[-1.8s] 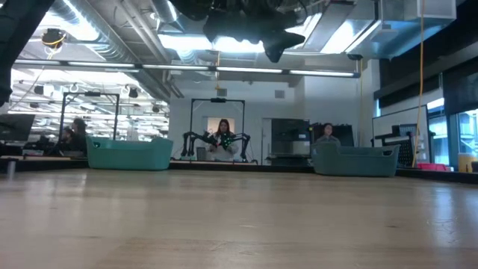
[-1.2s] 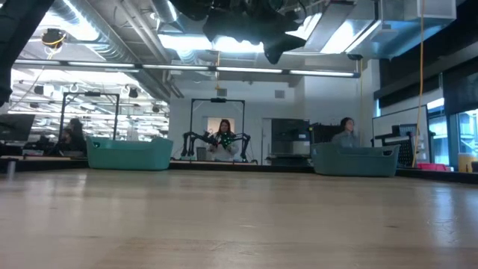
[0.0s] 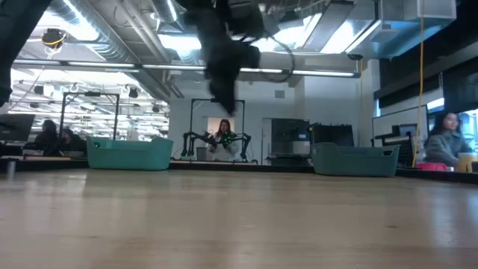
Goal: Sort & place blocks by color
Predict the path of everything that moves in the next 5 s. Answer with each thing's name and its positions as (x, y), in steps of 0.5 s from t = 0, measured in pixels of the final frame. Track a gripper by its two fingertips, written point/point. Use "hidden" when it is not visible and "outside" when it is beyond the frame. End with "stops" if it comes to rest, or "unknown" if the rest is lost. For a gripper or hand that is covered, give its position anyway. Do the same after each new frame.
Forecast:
robot's left gripper: (240, 113)/(242, 107) (146, 80)/(156, 81) (73, 84)/(86, 90) outside/(7, 131) outside outside outside outside outside outside outside

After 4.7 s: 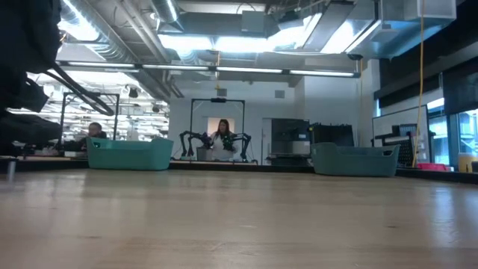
blue block: hidden hidden hidden hidden (81, 122) (119, 118) (142, 128) (141, 146) hidden hidden hidden
robot's left gripper: outside outside outside outside/(15, 152) (87, 114)/(99, 117) (130, 112)/(140, 114) (135, 124)/(143, 125) (142, 155)/(150, 157) (145, 150)/(156, 152) stops

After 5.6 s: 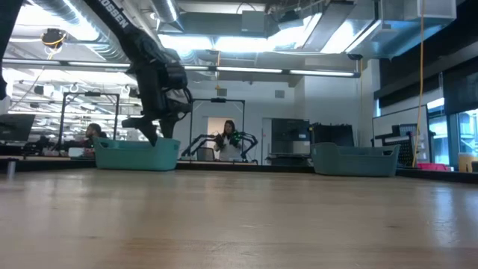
robot's left gripper: (160, 150)/(171, 147) (175, 118)/(175, 118) (179, 42)/(179, 42) outside outside outside outside outside (126, 39)/(126, 39) (125, 52)/(125, 52) (126, 54)/(125, 53)
robot's right gripper: outside outside outside outside outside outside outside outside outside (404, 41)/(404, 41) (390, 55)/(389, 56)

